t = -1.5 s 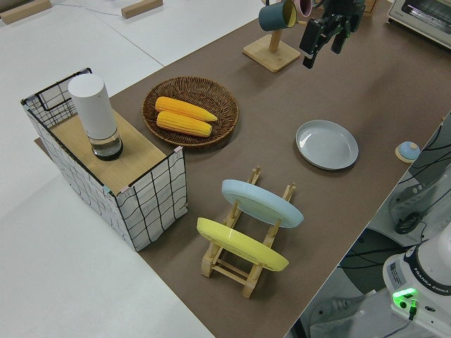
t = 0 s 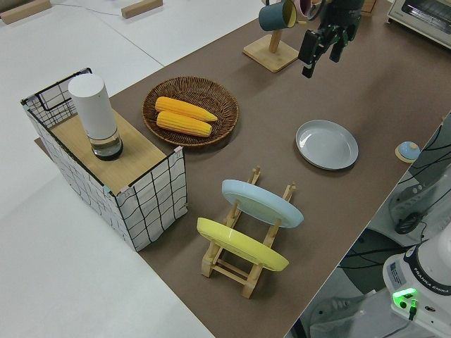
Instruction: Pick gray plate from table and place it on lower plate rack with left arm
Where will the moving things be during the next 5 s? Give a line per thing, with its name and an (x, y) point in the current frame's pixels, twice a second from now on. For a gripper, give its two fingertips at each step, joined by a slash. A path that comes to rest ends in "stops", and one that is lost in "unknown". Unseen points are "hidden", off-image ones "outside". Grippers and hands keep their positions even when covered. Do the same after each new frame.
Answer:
gray plate: (327, 144) (327, 144) (327, 144) (327, 144) (327, 144) (327, 144) (327, 144) (327, 144) (327, 143) (328, 142) (334, 136)
robot's left gripper: (332, 61)/(306, 75) (329, 82)/(305, 97) (322, 102)/(299, 118) (320, 124)/(299, 140) (324, 138)/(303, 152) (318, 145)/(298, 158) (316, 148)/(296, 161) (313, 152)/(298, 162) (306, 155)/(304, 157) (306, 155)/(304, 157) (312, 149)/(310, 151)

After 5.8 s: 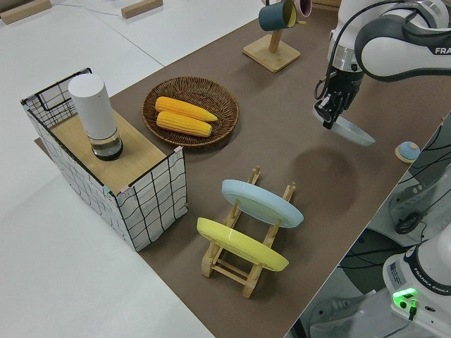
gray plate: (343, 126) (350, 107) (354, 91) (341, 95) (329, 100) (318, 112) (308, 127) (296, 141) (289, 151) (285, 159) (280, 166)
robot's left gripper: (327, 126)/(326, 127) (336, 101)/(335, 102) (339, 89)/(338, 90) (331, 89)/(330, 90) (332, 86)/(332, 86) (330, 96)/(331, 96) (319, 114)/(319, 114) (306, 129)/(307, 129) (298, 141)/(299, 141) (297, 152)/(297, 152) (290, 158)/(291, 158)

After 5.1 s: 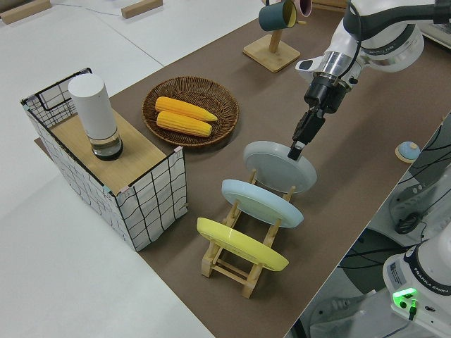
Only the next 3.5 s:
robot's left gripper: (290, 159)/(290, 158) (287, 156)/(293, 156) (289, 136)/(298, 133) (317, 98)/(326, 95) (343, 73)/(347, 75) (368, 49)/(361, 58) (360, 42)/(342, 51) (342, 45)/(321, 56)

